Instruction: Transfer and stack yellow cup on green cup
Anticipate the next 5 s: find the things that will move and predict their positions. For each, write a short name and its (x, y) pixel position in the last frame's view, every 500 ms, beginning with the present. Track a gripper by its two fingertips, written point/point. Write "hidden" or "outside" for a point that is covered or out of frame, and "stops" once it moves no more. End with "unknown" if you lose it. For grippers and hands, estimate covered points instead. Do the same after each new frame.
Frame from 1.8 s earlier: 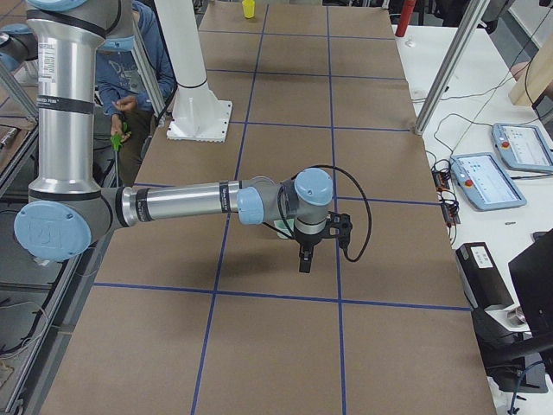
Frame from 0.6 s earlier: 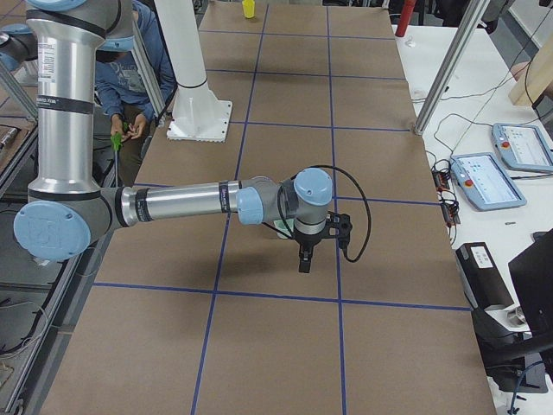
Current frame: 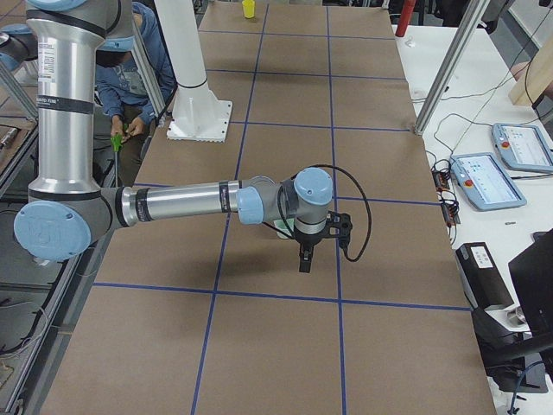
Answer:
robot's left gripper: outside/(290, 2) outside/(290, 2) outside/(292, 2) outside/(297, 2) (291, 1)/(300, 9) (284, 2)/(297, 8) (266, 2)/(279, 6) (252, 5)/(266, 7) (247, 14)/(260, 14) (245, 12)/(258, 12) (242, 12)/(255, 12)
robot's right gripper: (307, 241)/(305, 268) (307, 241)/(304, 269) (307, 240)/(305, 268) (309, 239)/(307, 266) (309, 236)/(308, 263) (311, 233)/(312, 260) (311, 228)/(312, 255) (306, 228)/(308, 255) (298, 234)/(300, 261) stops

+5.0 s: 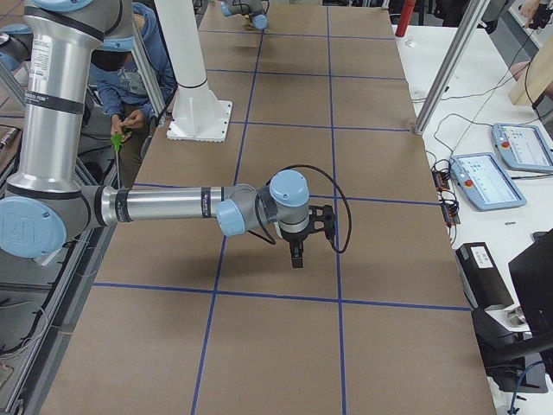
yellow cup: hidden hidden hidden hidden hidden hidden (301, 5) (325, 22) (335, 38) (323, 54) (310, 70)
robot's left gripper: (242, 12)/(255, 13) (240, 11)/(252, 12) (238, 12)/(249, 12) (239, 2)/(248, 3) outside outside/(270, 1) (295, 9)/(302, 15) (327, 21)/(331, 29) (342, 46)/(341, 51) (339, 59)/(333, 65) (317, 80)/(306, 83)
robot's right gripper: (297, 235)/(298, 263) (296, 234)/(298, 261) (296, 233)/(298, 260) (296, 232)/(298, 259) (299, 233)/(301, 261) (308, 237)/(308, 264) (323, 244)/(321, 271) (337, 231)/(338, 257) (341, 203)/(340, 229) (334, 169)/(330, 192) (330, 138)/(324, 160)

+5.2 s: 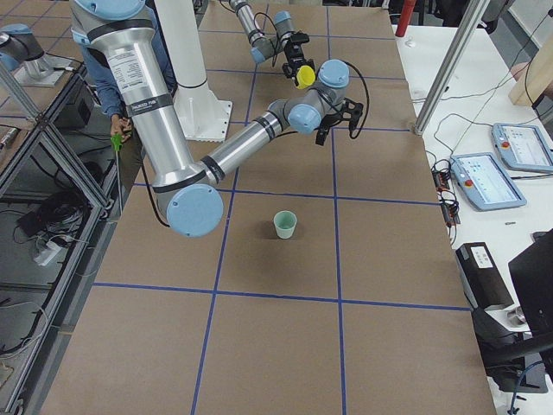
robot's left gripper: (310, 84)/(297, 87) (299, 92)/(286, 94) (298, 99)/(284, 101) (297, 101)/(283, 102) (293, 101)/(278, 102) (290, 102)/(275, 103) (290, 101)/(275, 102) (289, 101)/(273, 102) (286, 102)/(270, 102) stops
robot's right gripper: (328, 124)/(321, 145) (324, 108)/(315, 127) (320, 101)/(311, 120) (307, 93)/(300, 113) (297, 89)/(291, 109) (288, 91)/(283, 108) (282, 92)/(279, 109) (281, 93)/(278, 108) (280, 95)/(278, 105) (278, 98)/(277, 101) (277, 101)/(277, 102)

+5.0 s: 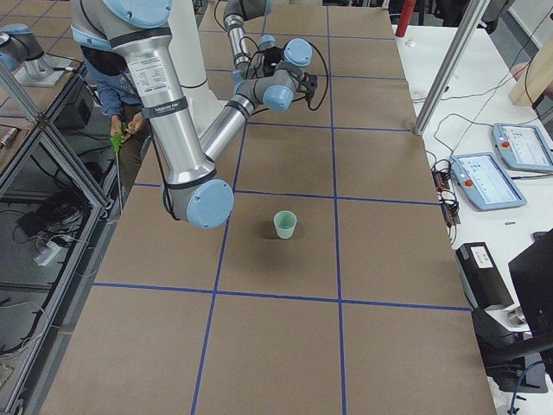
yellow cup: hidden hidden (303, 154) (297, 188) (292, 212) (290, 213) (290, 215) (290, 217) (288, 219) stops
robot's left gripper: (286, 100)/(267, 100) (289, 96)/(267, 97) (297, 94)/(277, 95) (305, 93)/(285, 95) (305, 93)/(286, 96) (306, 95)/(287, 97) (306, 95)/(287, 97) (306, 94)/(287, 97) (307, 94)/(288, 97) (307, 97)/(289, 100) (327, 94)/(313, 99)
robot's right gripper: (277, 101)/(276, 102) (289, 110)/(288, 111) (295, 157)/(295, 158) (288, 201)/(287, 202) (285, 215)/(284, 215) (283, 215)/(283, 216) (283, 216)/(283, 217) (283, 217)/(282, 218) (284, 215)/(281, 219) (289, 203)/(278, 222) (301, 197)/(290, 218)

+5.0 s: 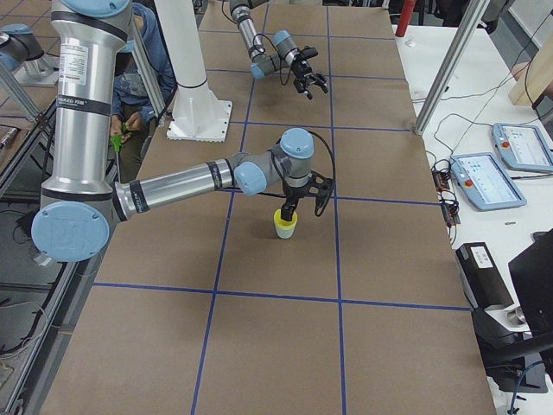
robot's left gripper: (324, 94)/(310, 100) (340, 83)/(330, 87) (339, 48)/(335, 51) (330, 28)/(324, 31) (323, 18)/(318, 25) (324, 10)/(320, 19) (317, 3)/(314, 10) outside/(311, 0) outside/(307, 0) stops
robot's right gripper: (300, 197)/(289, 219) (310, 193)/(300, 215) (313, 190)/(304, 212) (314, 193)/(306, 216) (309, 207)/(305, 230) (306, 213)/(302, 236) (306, 222)/(301, 245) (308, 227)/(304, 253) (307, 232)/(305, 259) (305, 245)/(307, 273) (301, 253)/(304, 282)

